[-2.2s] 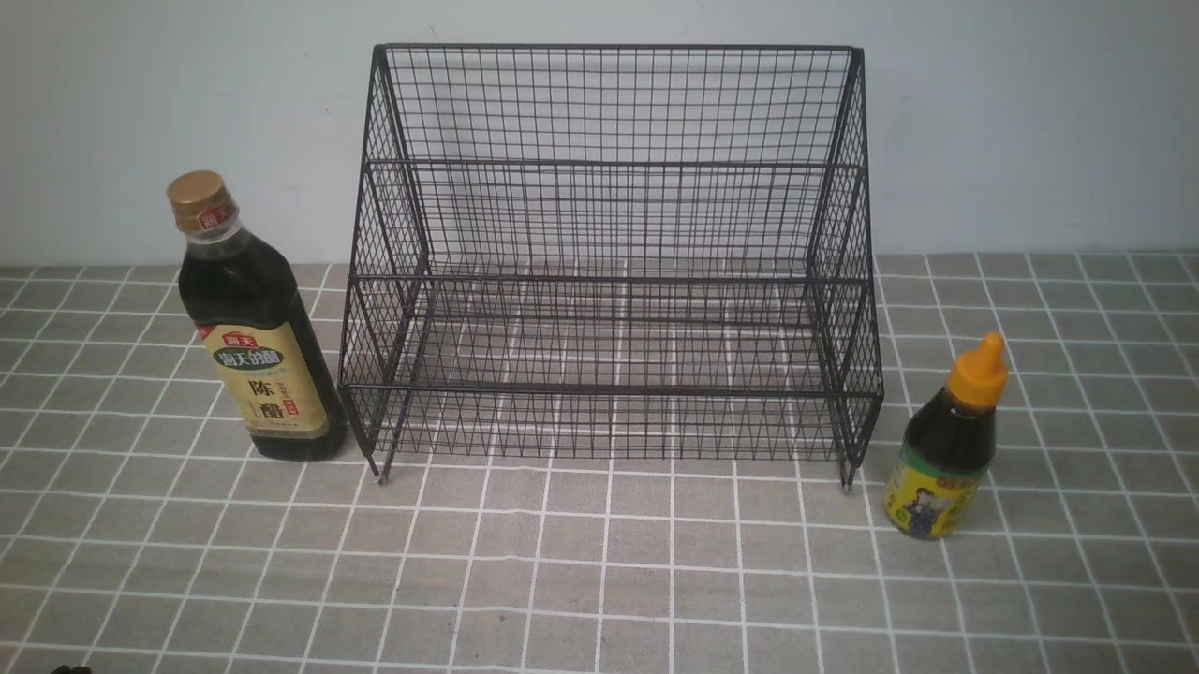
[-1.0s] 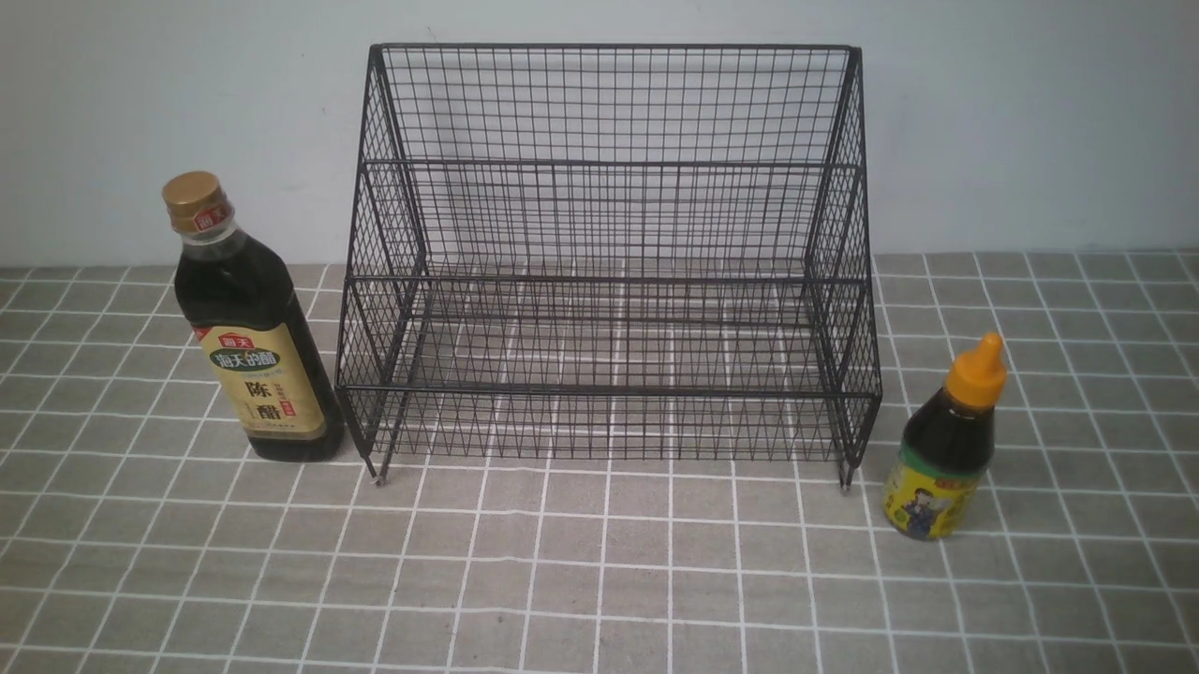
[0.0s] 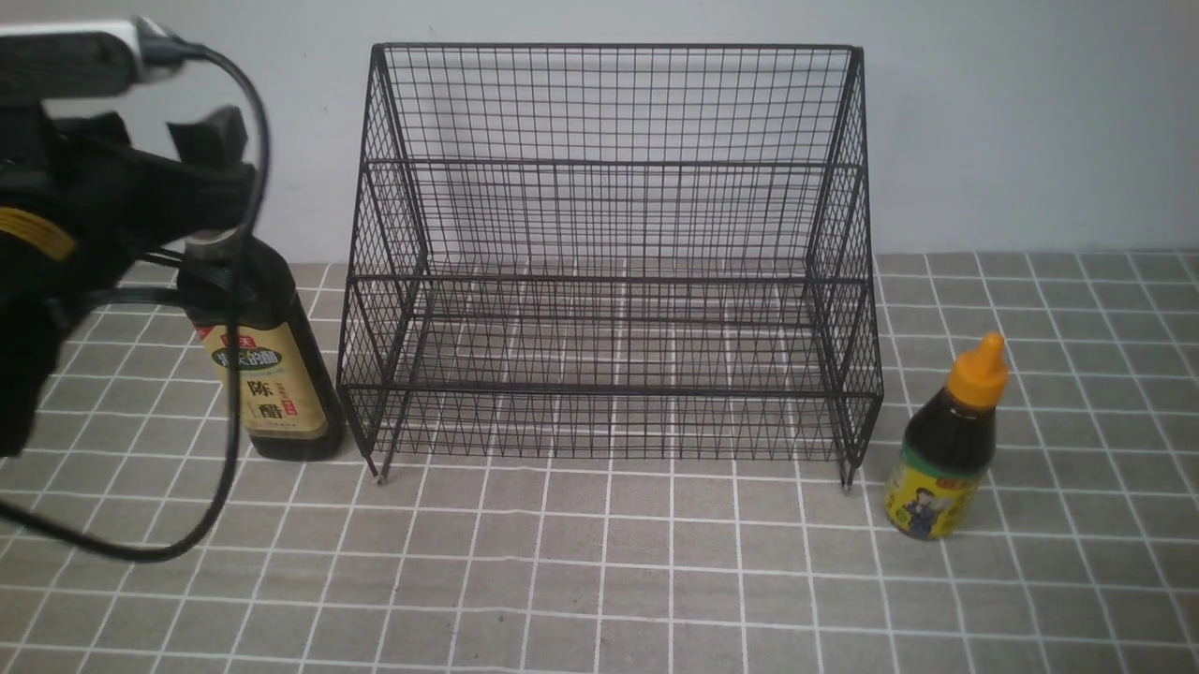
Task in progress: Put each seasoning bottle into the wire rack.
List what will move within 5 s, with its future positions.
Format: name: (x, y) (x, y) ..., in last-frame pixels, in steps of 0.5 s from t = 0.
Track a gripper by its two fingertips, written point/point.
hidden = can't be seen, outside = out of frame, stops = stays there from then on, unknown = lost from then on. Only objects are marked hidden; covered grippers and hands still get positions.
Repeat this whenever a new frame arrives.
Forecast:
tall vinegar bottle with gold cap: (257, 331) (233, 313) (193, 283) (174, 79) (352, 84) (384, 124) (397, 106) (434, 168) (466, 224) (478, 227) (479, 225)
robot's left gripper: (63, 70)/(175, 61) (146, 129)/(200, 120) (66, 12)/(131, 12) outside outside outside outside outside outside outside outside

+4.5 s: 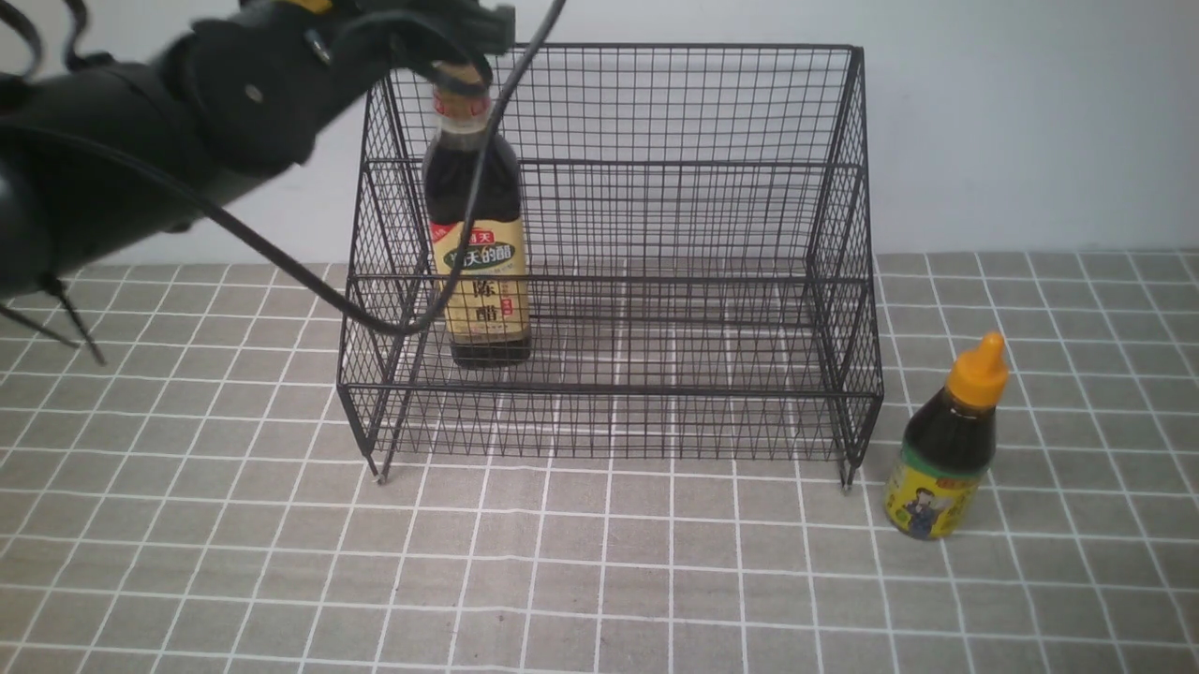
robot's left gripper: outside outside (197, 286)/(197, 286) outside outside outside stops
robot's right gripper: outside outside outside outside outside outside outside outside outside outside (981, 339)/(1057, 327)

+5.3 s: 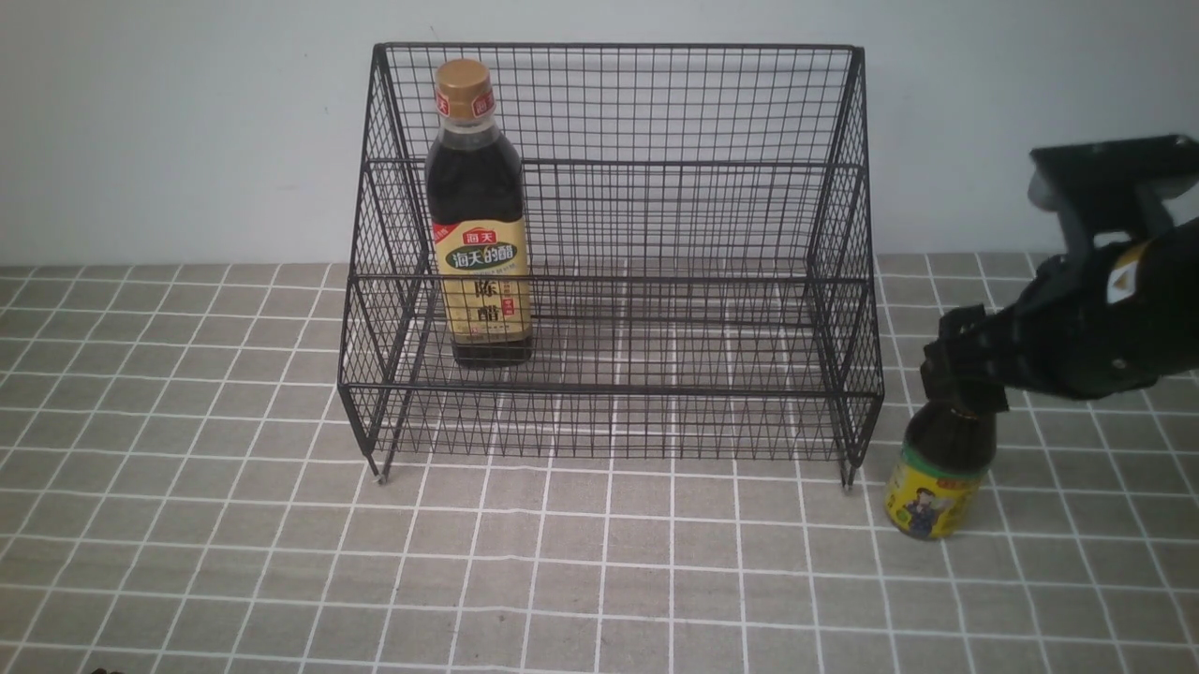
small sauce bottle with orange nozzle: (948, 446) (954, 446) (1019, 253) (929, 294) (838, 335) (801, 352) stops
robot's right gripper: (937, 377)/(1025, 363) (951, 384)/(997, 377) (1024, 160)/(1082, 147) (816, 182)/(863, 167) (781, 243)/(824, 229) (790, 311)/(857, 288) (1164, 46)/outside outside outside outside outside

